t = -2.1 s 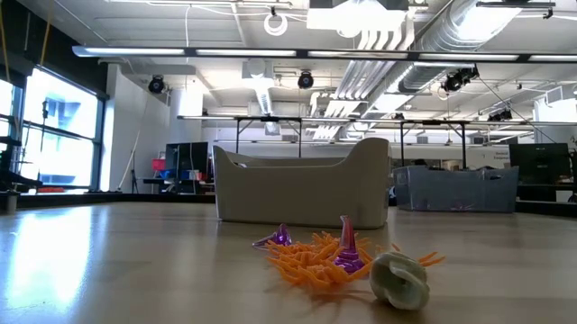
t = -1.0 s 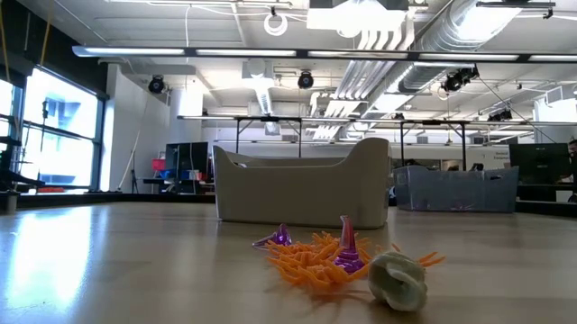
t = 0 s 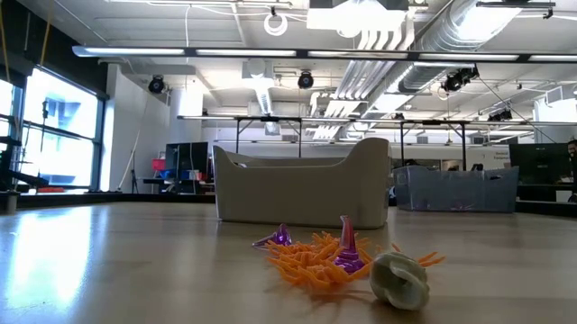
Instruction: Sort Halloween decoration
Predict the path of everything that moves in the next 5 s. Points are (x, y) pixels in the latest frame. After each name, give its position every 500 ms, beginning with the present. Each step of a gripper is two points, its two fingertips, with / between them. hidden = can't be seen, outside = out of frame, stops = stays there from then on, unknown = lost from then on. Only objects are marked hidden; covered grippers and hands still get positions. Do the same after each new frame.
robot's right gripper: outside outside (325, 5)/(330, 14) outside/(377, 11) (436, 4)/(432, 21) (574, 127)/(575, 143) outside outside outside outside (486, 49)/(486, 49)

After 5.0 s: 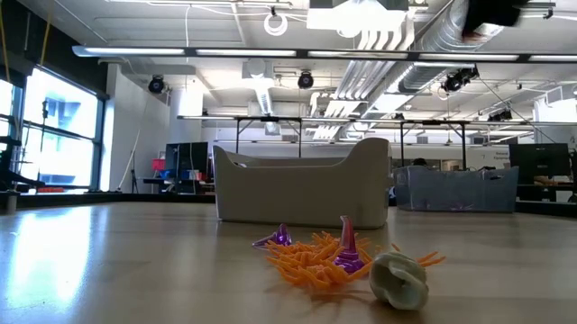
robot's right gripper: (486, 49)/(486, 49) outside outside outside outside outside outside outside outside outside outside

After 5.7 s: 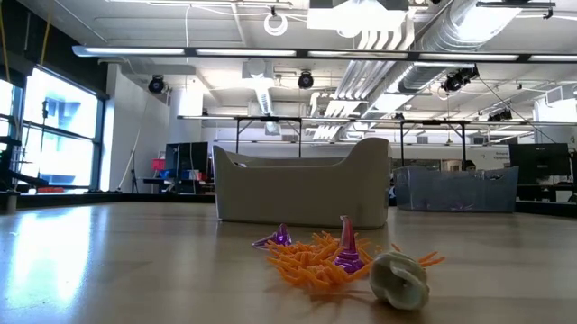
robot's right gripper: outside outside outside outside/(390, 9) (536, 9)/(537, 41) outside outside outside outside outside outside

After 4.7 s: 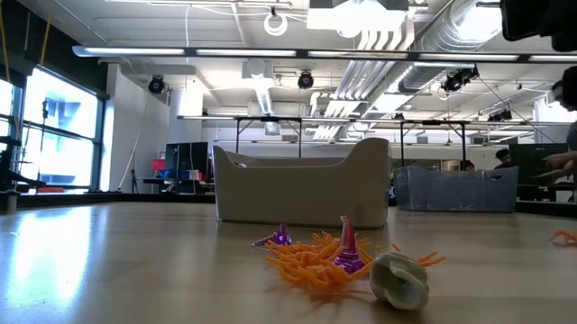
orange toy spider: (565, 237) (567, 236) (565, 237) (564, 237) (563, 238) (564, 221) (500, 67) hidden hidden hidden hidden
robot's right gripper: (560, 39)/(560, 39) outside outside (575, 265)/outside (573, 266)/(574, 265) (575, 236)/(575, 236) (499, 88)/(499, 89) outside outside outside outside

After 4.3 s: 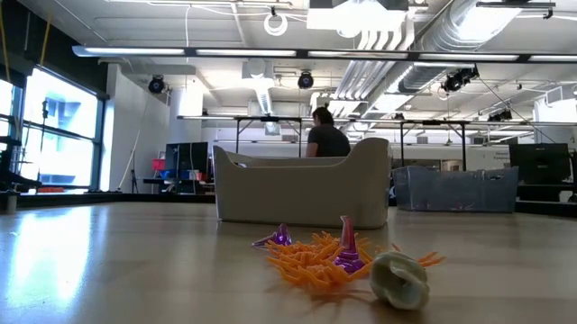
robot's right gripper: outside outside outside outside outside outside outside outside outside outside/(424, 2) outside/(424, 4)

